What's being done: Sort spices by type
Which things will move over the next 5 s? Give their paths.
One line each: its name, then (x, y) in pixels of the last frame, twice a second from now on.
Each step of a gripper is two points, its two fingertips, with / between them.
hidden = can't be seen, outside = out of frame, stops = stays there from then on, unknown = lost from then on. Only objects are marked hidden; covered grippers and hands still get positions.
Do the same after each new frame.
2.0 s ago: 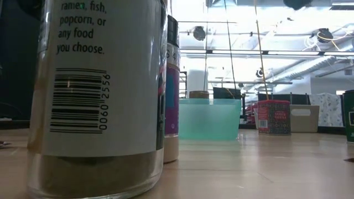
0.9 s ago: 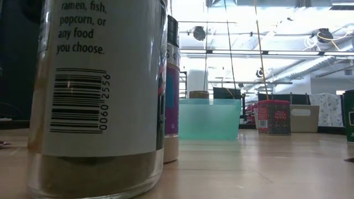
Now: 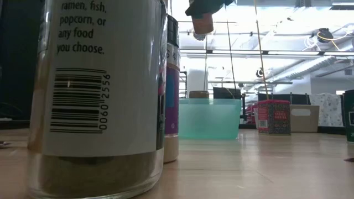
robot's left gripper: outside outside outside outside (172, 12)/(181, 11) (135, 25)/(143, 22) (105, 41)/(116, 41) (93, 55)/(104, 54) (87, 72)/(98, 74) (86, 86)/(97, 88) (86, 93)/(98, 95)
robot's right gripper: (188, 12)/(193, 8) (188, 12)/(193, 9) (189, 14)/(194, 10) (187, 14)/(194, 10) (193, 10)/(203, 6) (205, 18)/(215, 14) (202, 27)/(210, 28) (203, 40)/(211, 40) (200, 37)/(208, 38) stops

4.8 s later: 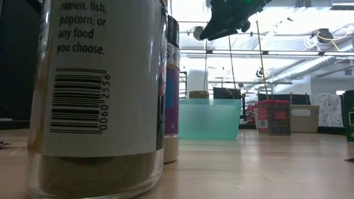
robot's left gripper: (86, 90)/(97, 92) (86, 95)/(97, 97) (86, 96)/(97, 98) (85, 96)/(97, 98) (85, 95)/(96, 98) (83, 95)/(98, 98) (92, 86)/(107, 89) (120, 67)/(131, 63) (133, 36)/(132, 19) (114, 54)/(113, 44) (117, 68)/(114, 68)
robot's right gripper: (201, 38)/(208, 39) (201, 38)/(208, 39) (201, 38)/(208, 39) (201, 39)/(209, 39) (201, 39)/(209, 40) (201, 39)/(209, 40) (201, 39)/(209, 39) (202, 38)/(208, 38) (208, 8)/(214, 14) outside outside/(219, 7)

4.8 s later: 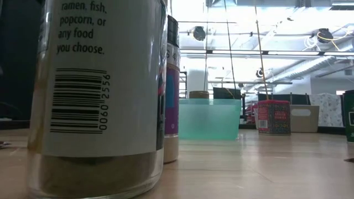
white spice container: hidden hidden hidden hidden hidden hidden hidden hidden hidden (177, 67) (188, 79)
robot's left gripper: (115, 64)/(110, 66) (117, 71)/(115, 68) (115, 72)/(111, 70) (112, 75)/(109, 72) (111, 88)/(109, 87) (112, 97)/(109, 98) (112, 95)/(110, 96) (132, 62)/(131, 57) (159, 46)/(160, 39) (177, 59)/(180, 53) (187, 70)/(191, 67)
robot's right gripper: outside (219, 8)/(224, 14) (220, 8)/(224, 14) (218, 14)/(223, 19) (217, 15)/(222, 20) (217, 15)/(222, 20) (217, 15)/(222, 19) (218, 15)/(222, 20) (222, 20)/(226, 24) (232, 21)/(238, 23) (236, 14)/(242, 14)

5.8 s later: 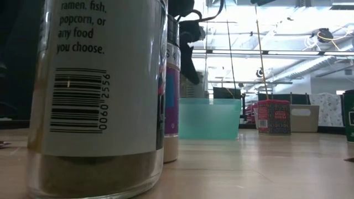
white spice container: (193, 94) (195, 95) (178, 107) hidden hidden hidden hidden hidden hidden hidden hidden
robot's left gripper: (193, 85)/(197, 84) (193, 85)/(199, 83) (177, 95)/(181, 96) (180, 83)/(183, 82) (175, 77)/(176, 77) (169, 85)/(172, 85) (169, 92)/(172, 92) (169, 94)/(172, 94) (169, 93)/(173, 93) (170, 76)/(175, 76) (160, 28)/(164, 24)
robot's right gripper: (252, 2)/(258, 4) (253, 4)/(259, 5) (254, 6)/(260, 7) (255, 7)/(262, 8) (255, 7)/(261, 9) (255, 7)/(261, 9) (255, 7)/(261, 9) (255, 7)/(261, 9) (255, 8)/(261, 10) (255, 8)/(261, 12) (254, 14)/(261, 22)

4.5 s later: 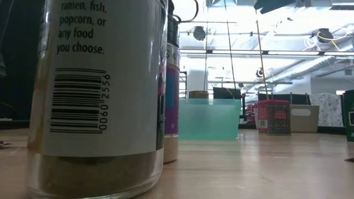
red smoked paprika tin: (274, 117) (274, 117) (274, 117) (274, 117) (274, 117) (274, 117) (274, 117) (272, 104) (253, 64) (191, 4) hidden
robot's left gripper: (170, 76)/(175, 76) (160, 28)/(164, 24) (128, 9)/outside (122, 9)/outside (119, 13)/(122, 1) (120, 13)/(122, 1) (120, 13)/(122, 1) (120, 13)/(122, 2) (123, 20)/(123, 10) (136, 16)/(133, 9) (140, 25)/(138, 20)
robot's right gripper: (255, 8)/(261, 12) (254, 14)/(261, 22) (256, 39)/(260, 44) (271, 71)/(263, 70) (274, 79)/(263, 79) (289, 101)/(274, 100) (280, 105)/(266, 104) (281, 112)/(272, 111) (262, 59)/(257, 62) (188, 10)/(187, 14) (156, 27)/(158, 26)

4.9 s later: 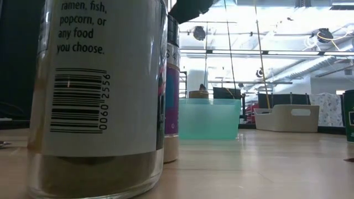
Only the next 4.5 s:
robot's left gripper: (138, 20)/(136, 13) (144, 33)/(144, 32) (140, 20)/(141, 19) outside outside outside outside outside outside outside
robot's right gripper: (162, 28)/(163, 27) (147, 18)/(149, 17) (159, 2)/(163, 4) outside outside outside outside outside outside outside

